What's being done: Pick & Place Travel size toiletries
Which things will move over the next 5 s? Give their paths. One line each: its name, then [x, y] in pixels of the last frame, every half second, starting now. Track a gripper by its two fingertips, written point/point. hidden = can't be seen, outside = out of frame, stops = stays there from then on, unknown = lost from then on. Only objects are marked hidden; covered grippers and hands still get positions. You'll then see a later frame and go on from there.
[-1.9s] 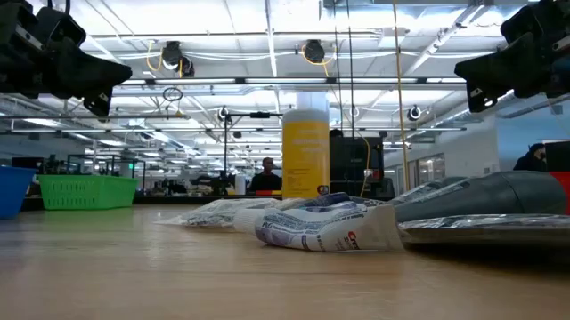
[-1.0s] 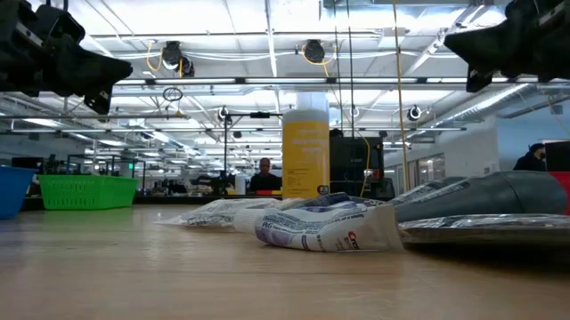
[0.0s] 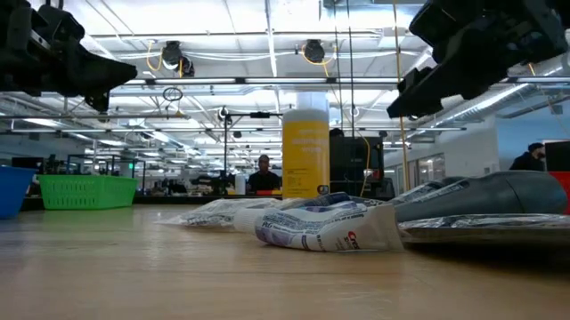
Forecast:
dark gray tube: [436, 192] [436, 192] [433, 192] [428, 140] [450, 118] [488, 135] [493, 149] hidden hidden hidden hidden
red basket: [559, 192] [559, 192] [559, 192] [559, 192] [559, 192] [559, 192] [556, 192] [535, 192] [485, 193] [464, 187] [463, 191]
robot's right gripper: [413, 96]/[392, 109] [463, 178]/[426, 178] [465, 211]/[435, 208] [446, 132]/[427, 143] [457, 110]/[461, 117] [502, 114]/[515, 116] [512, 148]/[532, 139] [504, 169]/[521, 158] [465, 171]/[479, 162] [464, 183]/[480, 174] [451, 155]/[470, 149]

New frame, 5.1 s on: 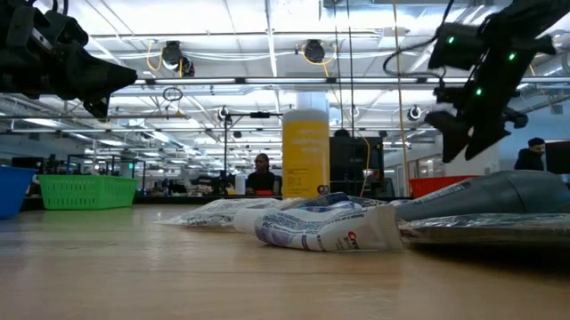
black item in clear wrapper: [223, 213] [223, 213] [223, 213] [223, 213] [223, 214] [221, 210] [206, 188] [167, 171] [128, 154] [99, 168] [93, 179]
robot's left gripper: [138, 78]/[137, 77] [148, 75]/[147, 74] [193, 103]/[193, 102] [224, 160]/[224, 158] [225, 203]/[230, 196] [225, 211]/[224, 209] [202, 143]/[202, 143] [133, 95]/[133, 95] [123, 121]/[123, 121] [103, 152]/[103, 154] [104, 151]/[109, 167]
robot's right gripper: [447, 144]/[465, 141] [388, 104]/[389, 112] [376, 155]/[378, 154] [378, 191]/[383, 185] [374, 156]/[377, 153] [376, 161]/[379, 157] [377, 164]/[381, 161] stops

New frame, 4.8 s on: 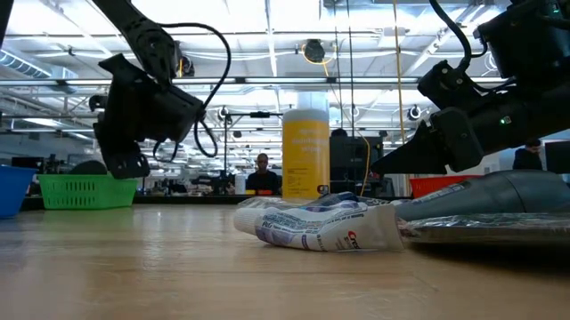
black item in clear wrapper: [93, 174] [93, 186] [92, 187] [91, 188] stops
robot's left gripper: [104, 159]/[106, 169] [115, 132]/[128, 146] [123, 131]/[132, 136] [101, 169]/[102, 170] [102, 169]/[102, 169] [119, 179]/[119, 179] [96, 183]/[96, 183] [108, 164]/[112, 166] [213, 134]/[216, 131] [242, 141]/[244, 139] [271, 176]/[274, 176]
robot's right gripper: [378, 165]/[381, 162] [378, 165]/[381, 162] [378, 165]/[381, 163] [378, 165]/[381, 163] [378, 165]/[381, 163] [378, 165]/[381, 163] [378, 165]/[381, 163] [378, 165]/[381, 163] [378, 166]/[380, 168] [344, 164]/[349, 167] [352, 196]/[363, 194]

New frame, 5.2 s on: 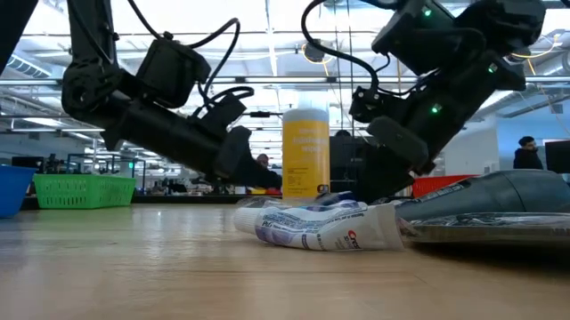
small tube with dark blue cap: [347, 204] [346, 196] [364, 150] [400, 183] [405, 199] [406, 202] stops
robot's right gripper: [358, 202]/[366, 199] [363, 203]/[365, 201] [382, 125]/[382, 126] [418, 190]/[419, 190] [402, 179]/[409, 180] [388, 197]/[395, 193] [379, 170]/[380, 169] [374, 156]/[376, 157] [358, 200]/[371, 195] [355, 196]/[360, 194] [431, 104]/[429, 113]

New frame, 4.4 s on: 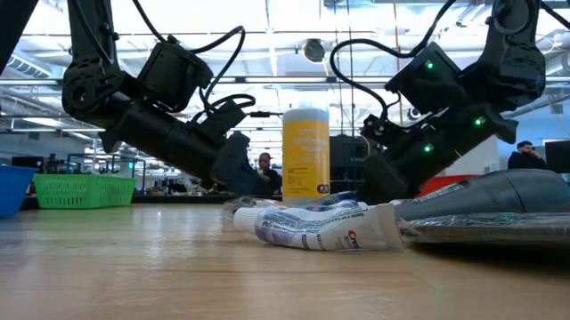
large gray bottle: [484, 199] [484, 199] [484, 199] [484, 199] [484, 199] [484, 199] [484, 199] [484, 199] [484, 199] [479, 199] [458, 199]
robot's left gripper: [271, 192]/[274, 192] [271, 192]/[274, 192] [271, 192]/[274, 192] [271, 192]/[274, 192] [272, 191]/[275, 190] [272, 191]/[275, 191] [274, 189]/[277, 188] [291, 171]/[294, 170] stops
robot's right gripper: [357, 204]/[364, 201] [390, 119]/[390, 126] outside outside outside outside [506, 67]/[503, 87] [394, 88]/[389, 97] [400, 183]/[388, 176] [402, 187]/[392, 182] [455, 196]/[425, 194]

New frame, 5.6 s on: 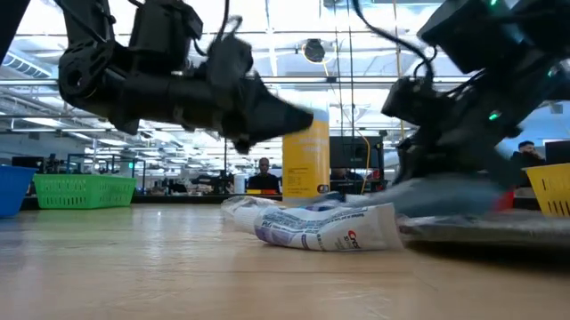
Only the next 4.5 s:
small tube with dark blue cap: [392, 196] [355, 133] [348, 120] [348, 139] [359, 132] [354, 125] [337, 98] [339, 94] [311, 90] [254, 78]
large gray bottle: [432, 199] [379, 201] [368, 201] stops
robot's left gripper: [311, 119]/[312, 114] [326, 110]/[341, 84] [339, 115]/[353, 97] [346, 123]/[349, 119] [355, 108]/[356, 105] [358, 74]/[358, 72] [322, 91]/[333, 77] [340, 78]/[350, 64] [340, 75]/[342, 73] [230, 65]/[230, 63]
robot's right gripper: [387, 209]/[386, 207] [346, 126]/[348, 126] [343, 118]/[344, 117] [350, 131]/[353, 128] [369, 135]/[363, 141] [359, 142]/[357, 144] [344, 118]/[344, 118] [342, 108]/[342, 108] [344, 111]/[344, 111] [360, 122]/[359, 120]

